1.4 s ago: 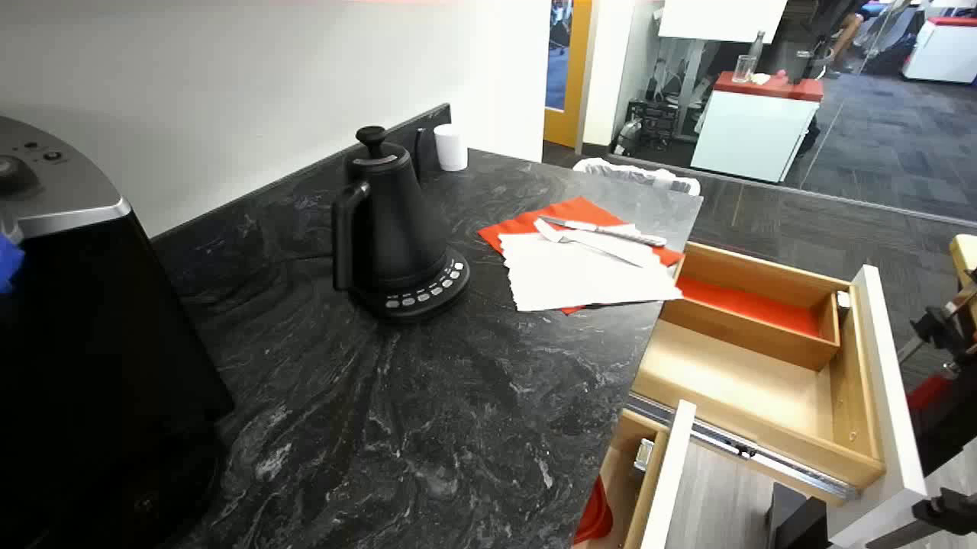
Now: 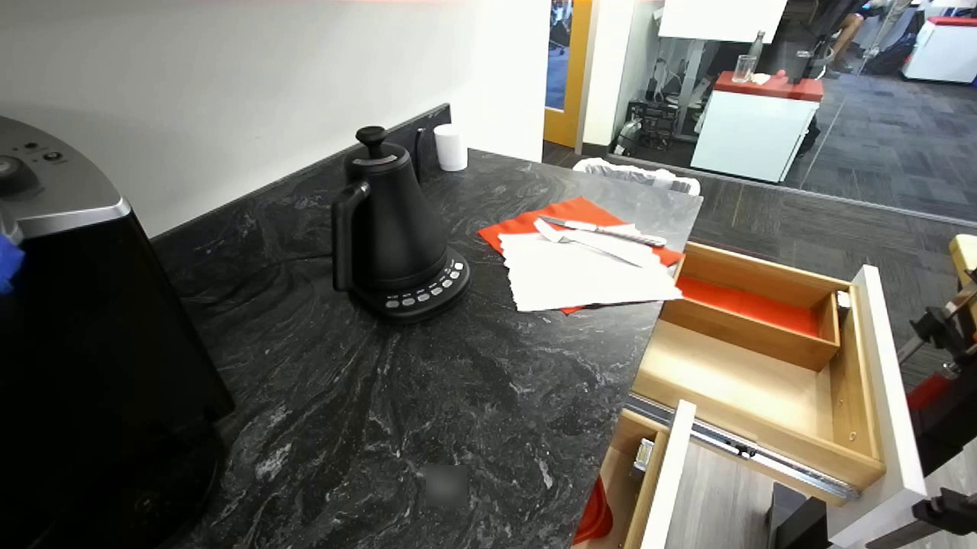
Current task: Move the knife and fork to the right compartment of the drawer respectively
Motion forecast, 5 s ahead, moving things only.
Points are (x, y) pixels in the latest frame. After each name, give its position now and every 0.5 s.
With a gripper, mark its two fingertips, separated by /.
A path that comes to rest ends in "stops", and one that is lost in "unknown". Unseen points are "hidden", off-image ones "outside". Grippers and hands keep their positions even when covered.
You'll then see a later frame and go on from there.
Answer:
gripper: outside outside (718, 1)/(742, 18) (703, 64)/(728, 82) (705, 70)/(731, 89) (707, 97)/(731, 116) (690, 188)/(699, 210) (658, 179)/(655, 204) stops

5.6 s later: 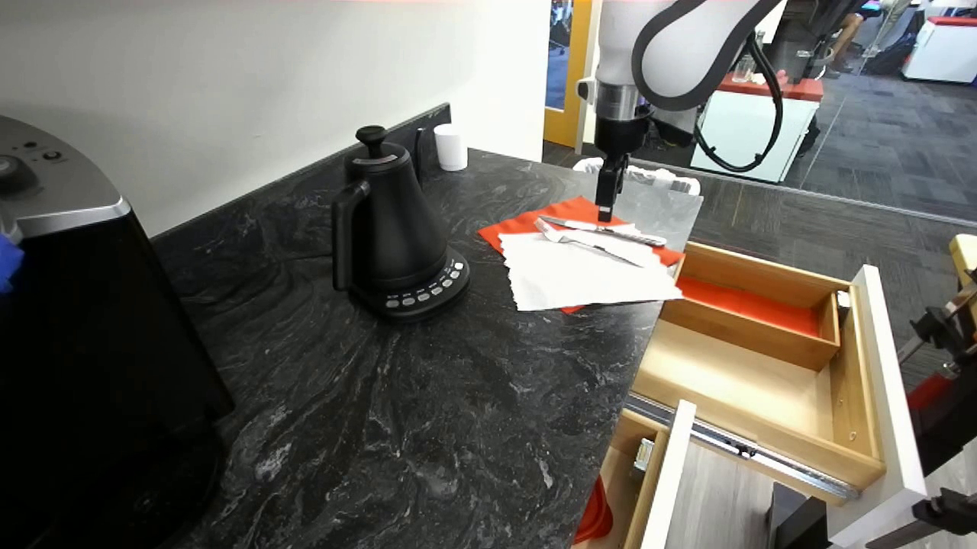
gripper: (615, 193)/(605, 220) (594, 197)/(582, 222) (586, 204)/(574, 228) (605, 206)/(593, 229) (622, 209)/(610, 230) (632, 221)/(622, 243) (631, 221)/(623, 243) (630, 231)/(627, 243) (627, 235)/(627, 238) (627, 232)/(626, 238) (616, 219)/(613, 236)

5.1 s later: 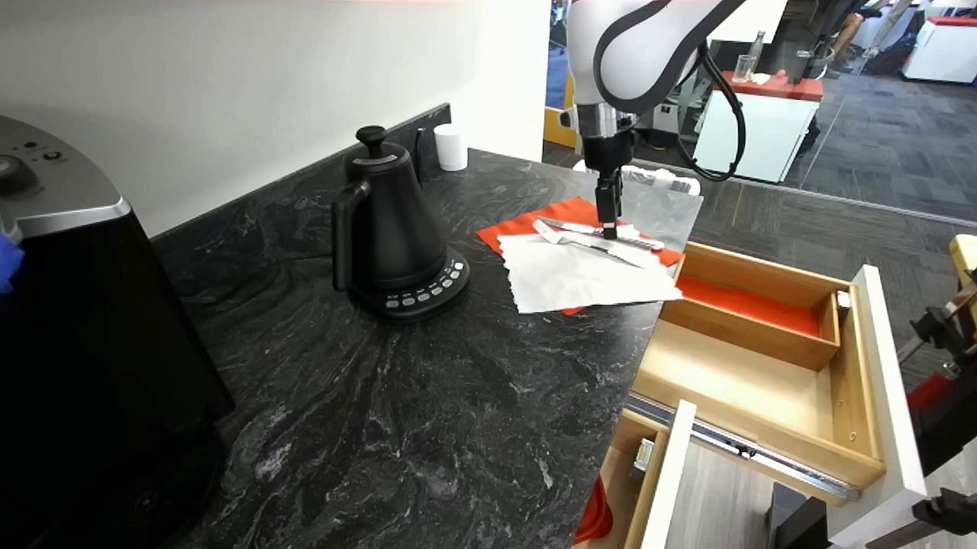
gripper: (615, 217)/(612, 238) (611, 210)/(608, 236) (607, 209)/(605, 235) (597, 211)/(598, 237) (598, 214)/(602, 240) (605, 219)/(610, 245) (614, 215)/(623, 242) (626, 217)/(637, 245) (618, 218)/(624, 247) (627, 209)/(618, 238) (631, 217)/(620, 246)

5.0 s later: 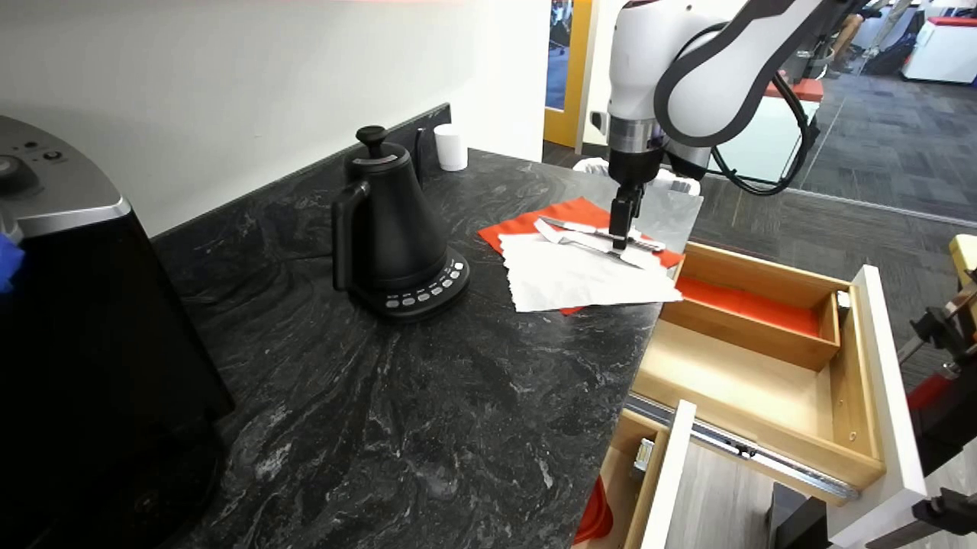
gripper: (631, 217)/(620, 246) (626, 223)/(615, 252) (624, 227)/(610, 253) (618, 233)/(610, 248) (621, 228)/(610, 249) (623, 224)/(609, 249) (618, 214)/(604, 240) (619, 214)/(605, 239) (622, 216)/(608, 242) (620, 224)/(610, 243) (616, 234)/(613, 239)

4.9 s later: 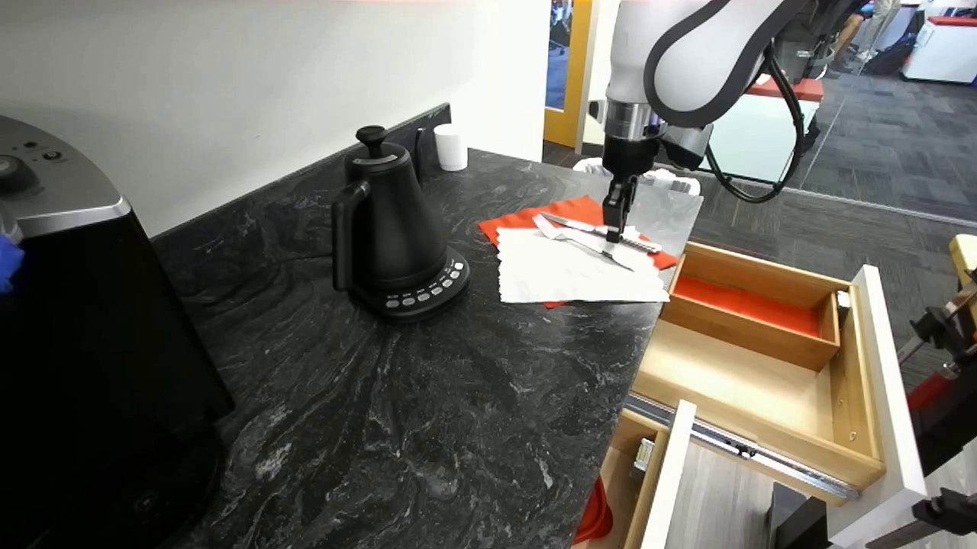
silver knife: (606, 232) (606, 234) (606, 235) (606, 235) (605, 233) (611, 223) (635, 207) (689, 206) (747, 225) (781, 231) (778, 233)
gripper: (617, 232)/(612, 241) (615, 234)/(614, 236) (617, 232)/(614, 239) (620, 233)/(616, 242) (619, 237)/(618, 241) (619, 223)/(618, 227) (646, 209)/(645, 212) (716, 203)/(716, 207) (766, 225)/(767, 229) (830, 231)/(832, 235) (807, 229)/(808, 233)

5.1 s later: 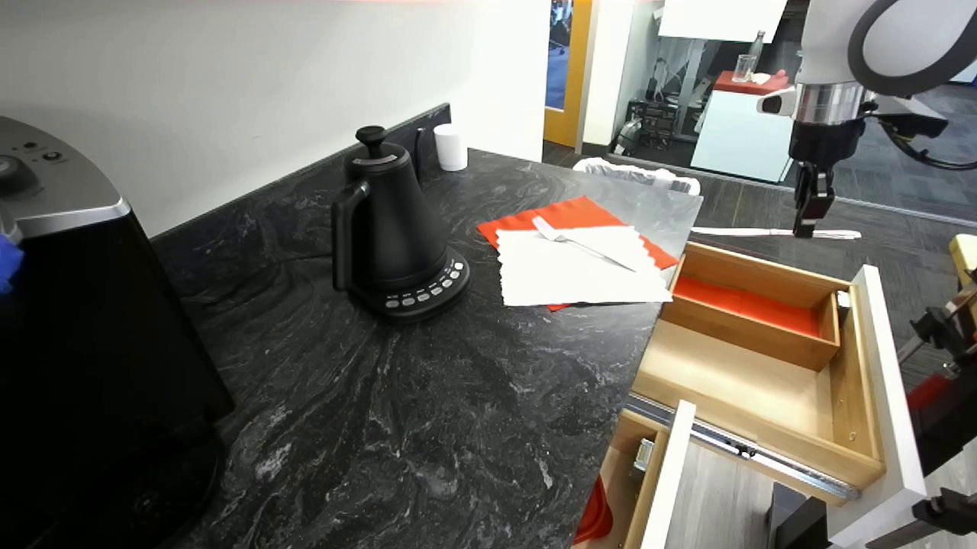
silver knife: (777, 233) (767, 236) (757, 236) (763, 236) (789, 238) (770, 290) (750, 307) stops
gripper: (801, 232)/(802, 236) (787, 238)/(788, 241) (779, 237)/(780, 241) (785, 238)/(786, 241) (813, 239)/(814, 243) (820, 239)/(824, 248) (800, 215)/(806, 238) (690, 202)/(702, 231) (642, 205)/(654, 233) (620, 209)/(631, 238) (620, 209)/(631, 238)

